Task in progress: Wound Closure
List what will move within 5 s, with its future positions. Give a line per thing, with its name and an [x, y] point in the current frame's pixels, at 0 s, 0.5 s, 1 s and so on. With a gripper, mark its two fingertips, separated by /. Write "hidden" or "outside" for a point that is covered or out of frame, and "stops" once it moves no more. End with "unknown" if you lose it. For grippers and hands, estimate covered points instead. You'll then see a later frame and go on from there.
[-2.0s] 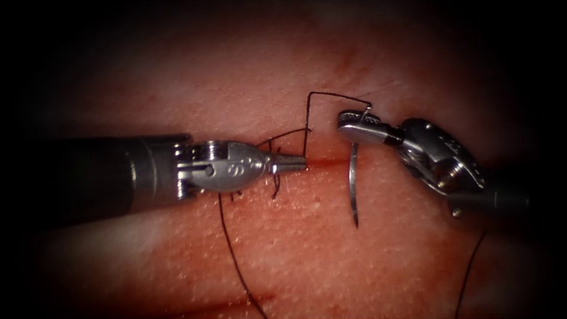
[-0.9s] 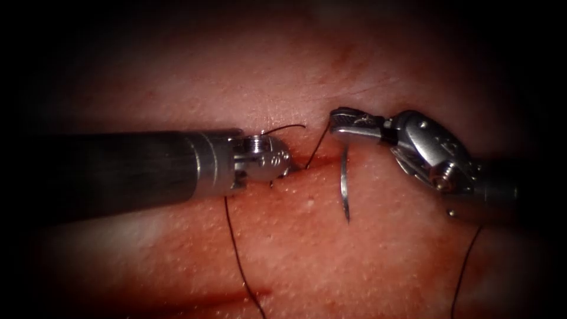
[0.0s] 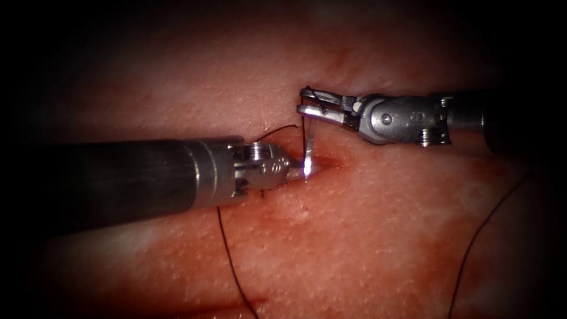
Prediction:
curved suture needle: [311, 144] [307, 144] [308, 171] [312, 165] [310, 151] [307, 139] [302, 134] [297, 128] [296, 135] [296, 142] [291, 147]
black suture thread: [252, 177] [252, 179] [249, 185] [251, 178] [250, 174] [249, 172] [248, 173] [246, 174] [245, 178] [245, 182] [244, 186]
left gripper: [302, 165]/[299, 171] [302, 165]/[299, 170] [299, 162]/[293, 173] [298, 162]/[287, 187] [304, 179]/[304, 206] [310, 194]/[315, 221] [315, 207]/[320, 229] [321, 219]/[324, 237] [316, 227]/[319, 244] [311, 236]/[315, 251] [309, 240]/[311, 254]
right gripper: [301, 92]/[298, 108] [298, 98]/[294, 115] [296, 148]/[292, 164] [301, 141]/[296, 156] [299, 122]/[296, 136] [294, 109]/[293, 123] [286, 106]/[284, 117] [277, 103]/[276, 112] [277, 113]/[275, 121] [277, 123]/[275, 130] [271, 135]/[269, 138]

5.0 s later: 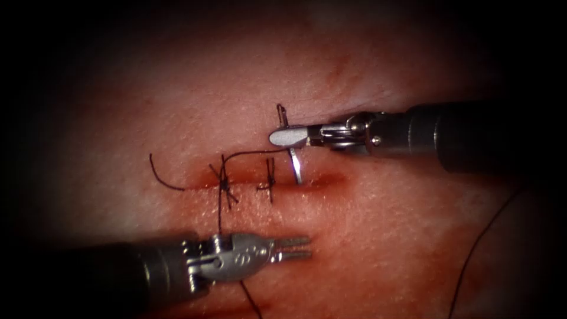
curved suture needle: [291, 147] [291, 157] [293, 162] [312, 164] [314, 160] [309, 152] [302, 141] stops
black suture thread: [244, 186] [245, 193] [245, 198] [252, 197] [253, 194] [250, 187] [250, 180] stops
left gripper: [309, 240]/[311, 254] [313, 248]/[314, 261] [312, 252]/[313, 263] [307, 251]/[308, 263] [303, 245]/[304, 255] [296, 236]/[297, 247] [292, 231]/[293, 243] stops
right gripper: [271, 135]/[269, 138] [270, 150]/[269, 153] [271, 162]/[270, 166] [291, 163]/[289, 166] [290, 172]/[287, 179] [296, 155]/[289, 174] [314, 128]/[309, 150] [322, 108]/[321, 132] [304, 114]/[305, 136] [296, 123]/[296, 135] [285, 133]/[283, 137]

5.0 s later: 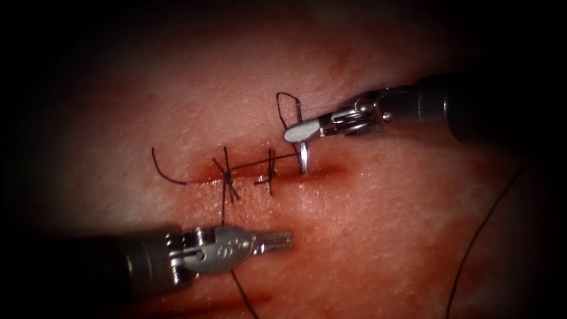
curved suture needle: [302, 139] [284, 144] [285, 154] [311, 155] [319, 151] [316, 144] [313, 139] [313, 139] [313, 138] [313, 146] [313, 154]
black suture thread: [249, 181] [243, 183] [247, 190] [256, 189] [259, 186] [257, 180] [256, 178] [255, 178] [253, 179] [254, 183] [255, 187]
left gripper: [291, 234]/[292, 245] [294, 237]/[294, 246] [295, 244]/[297, 254] [295, 244]/[297, 254] [294, 241]/[296, 252] [292, 237]/[294, 247] [292, 234]/[293, 244] [293, 234]/[293, 244] [293, 234]/[294, 244] [294, 240]/[296, 249] [296, 245]/[297, 254]
right gripper: [285, 133]/[283, 137] [266, 143]/[264, 144] [271, 162]/[266, 150] [297, 155]/[294, 155] [314, 143]/[313, 153] [326, 126]/[324, 147] [326, 119]/[324, 143] [307, 128]/[305, 142] [288, 136]/[286, 142] [288, 146]/[286, 151] [289, 156]/[287, 161]

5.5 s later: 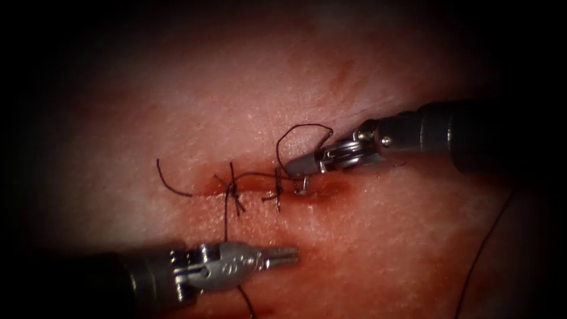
curved suture needle: [313, 161] [301, 169] [288, 178] [287, 174] [295, 151] [293, 147] [292, 146] [293, 147] [292, 150] [303, 166] [315, 183]
black suture thread: [256, 191] [256, 198] [257, 205] [264, 201] [262, 184] [260, 181] [260, 181] [260, 181] [260, 181] [261, 185] [263, 190]
left gripper: [297, 251]/[299, 260] [297, 253]/[299, 262] [298, 255]/[299, 264] [299, 250]/[300, 260] [293, 235]/[295, 245] [295, 229]/[296, 239] [296, 230]/[298, 240] [294, 230]/[296, 241] [294, 231]/[296, 241] [297, 236]/[298, 246] [299, 241]/[301, 251]
right gripper: [289, 166]/[287, 170] [290, 178]/[289, 183] [292, 191]/[290, 195] [302, 189]/[299, 198] [337, 162]/[332, 187] [344, 136]/[348, 161] [288, 133]/[291, 162] [280, 124]/[280, 147] [271, 138]/[270, 146] [282, 154]/[280, 161] [293, 170]/[291, 175]

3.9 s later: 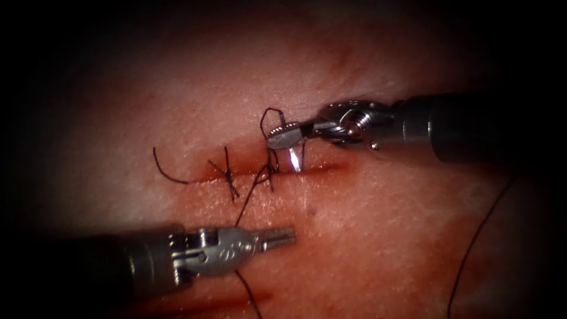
curved suture needle: [290, 146] [301, 163] [312, 180] [319, 190] [307, 177] [307, 176] [307, 175] [319, 189] [322, 192] [310, 165] [310, 128]
black suture thread: [260, 180] [261, 184] [263, 189] [263, 191] [257, 186] [258, 186] [259, 186] [255, 198] [254, 206] [257, 203] [263, 202]
left gripper: [293, 230]/[295, 240] [296, 235]/[298, 245] [299, 240]/[301, 250] [299, 237]/[301, 252] [292, 212]/[299, 244] [315, 207]/[320, 230] [338, 202]/[341, 215] [341, 200]/[343, 212] [341, 199]/[342, 212] [331, 190]/[332, 210] [315, 140]/[313, 160]
right gripper: [269, 135]/[268, 143] [280, 151]/[278, 158] [291, 167]/[289, 172] [305, 176]/[303, 183] [330, 159]/[329, 178] [357, 156]/[357, 175] [383, 153]/[384, 172] [361, 163]/[363, 182] [345, 173]/[346, 198] [329, 183]/[330, 222] [317, 179]/[320, 232]

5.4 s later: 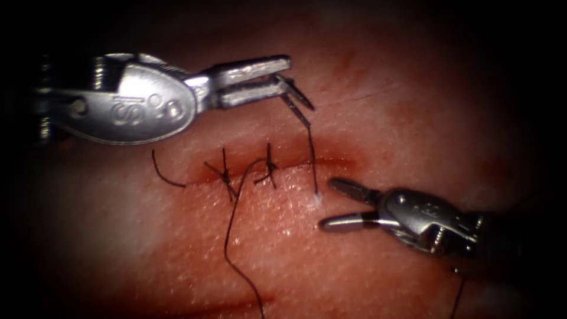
curved suture needle: [290, 97] [276, 36] [280, 11] [236, 138] [180, 131] [125, 124] [112, 111] [130, 115] [119, 119] [89, 114] [59, 109]
black suture thread: [257, 200] [260, 181] [276, 163] [278, 216] [264, 226] [249, 235] [243, 237] [245, 236] [245, 233] [241, 227] [236, 221]
left gripper: [290, 61]/[288, 86] [283, 0]/[283, 1] outside [227, 105]/[236, 126] [169, 102]/[178, 120] [112, 98]/[120, 114] [96, 86]/[105, 101] [114, 91]/[123, 106] [105, 97]/[113, 112] [75, 93]/[83, 109] [45, 89]/[53, 105]
right gripper: [329, 182]/[320, 224] [318, 173]/[307, 215] [313, 167]/[299, 210] [310, 198]/[307, 206] [323, 199]/[321, 227] [335, 201]/[336, 249] [316, 192]/[320, 244] [318, 213]/[320, 237] [350, 237]/[350, 246] [384, 249]/[384, 256] [418, 261]/[418, 266]

